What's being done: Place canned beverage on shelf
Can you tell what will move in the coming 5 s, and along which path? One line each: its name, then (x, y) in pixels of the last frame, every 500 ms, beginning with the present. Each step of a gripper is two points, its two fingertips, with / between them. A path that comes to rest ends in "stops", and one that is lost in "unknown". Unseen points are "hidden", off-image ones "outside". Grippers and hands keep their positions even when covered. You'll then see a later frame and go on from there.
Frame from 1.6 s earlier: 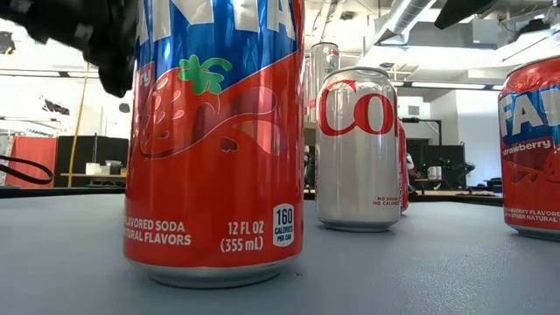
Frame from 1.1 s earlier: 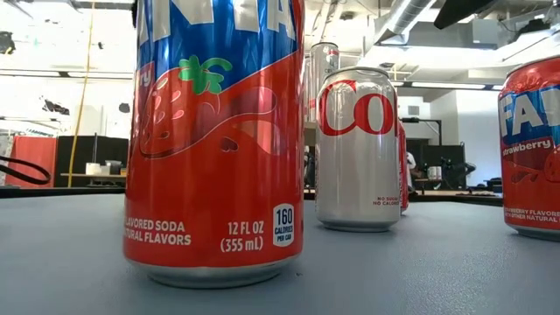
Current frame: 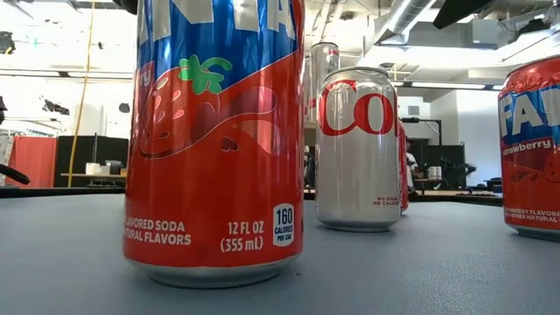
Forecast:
robot's left gripper: (270, 53)/(280, 44) (275, 66)/(286, 60) (274, 66)/(285, 60) (271, 65)/(286, 56) (267, 66)/(285, 58) (253, 63)/(271, 56) (245, 73)/(258, 71) (259, 77)/(261, 77) (261, 73)/(263, 73) (247, 65)/(249, 65) outside

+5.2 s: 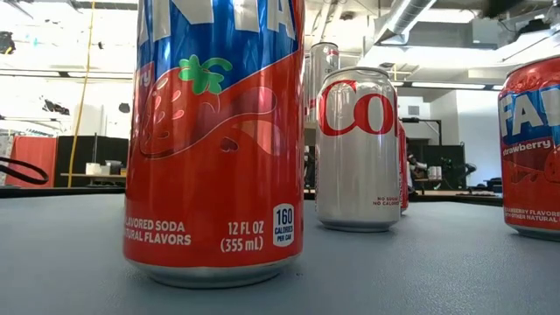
robot's right gripper: outside/(493, 20) outside outside outside outside outside outside outside outside outside outside

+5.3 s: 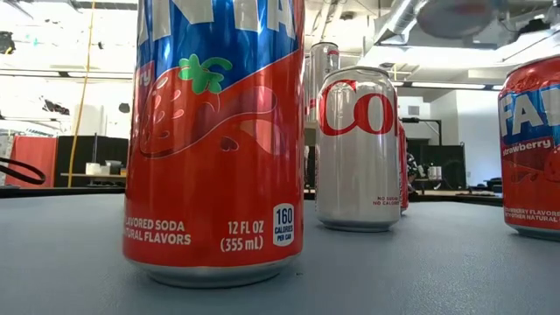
blue beverage can: (461, 9) (427, 5) (398, 5) (377, 7) (365, 9) (360, 8) (350, 7) (353, 14) (347, 9) (315, 2) hidden

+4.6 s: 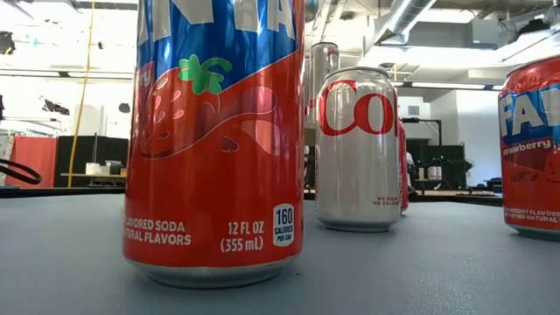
robot's left gripper: outside (299, 5)/outside (284, 19)/outside (294, 43)/(298, 27) (292, 63)/(299, 50) (291, 66)/(298, 53) (289, 68)/(297, 56) (288, 74)/(297, 61) (288, 84)/(299, 68) (281, 86)/(293, 69) (253, 62)/(262, 41)

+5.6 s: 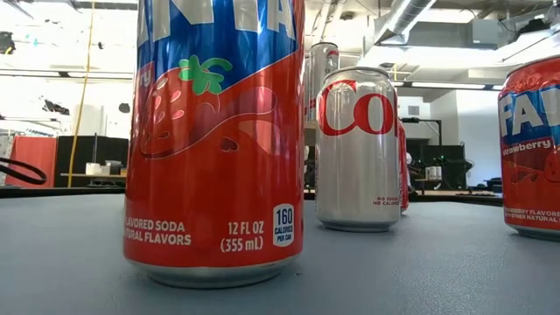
robot's left gripper: outside outside outside outside outside outside outside outside (296, 48)/(299, 46) (293, 60)/(293, 60) (288, 67)/(288, 67)
robot's right gripper: outside (289, 36)/(289, 36) (278, 66)/(278, 66) (274, 79)/(274, 79) (282, 60)/(282, 60) (284, 67)/(284, 67) (283, 68)/(283, 68) outside outside outside outside

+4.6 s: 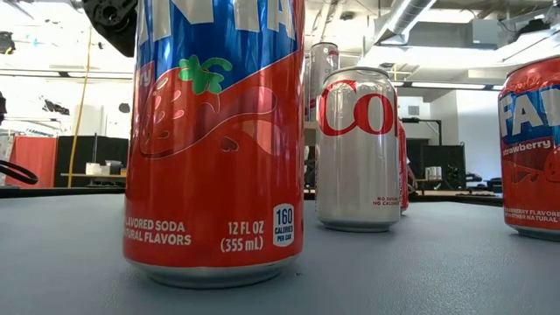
robot's left gripper: (293, 60)/(293, 60) (284, 68)/(284, 68) (273, 75)/(273, 75) (286, 56)/(286, 56) (282, 65)/(282, 65) (274, 74)/(274, 74) (285, 59)/(285, 59) (284, 63)/(284, 63) (282, 66)/(282, 66) (300, 39)/(300, 39) (314, 59)/(314, 59)

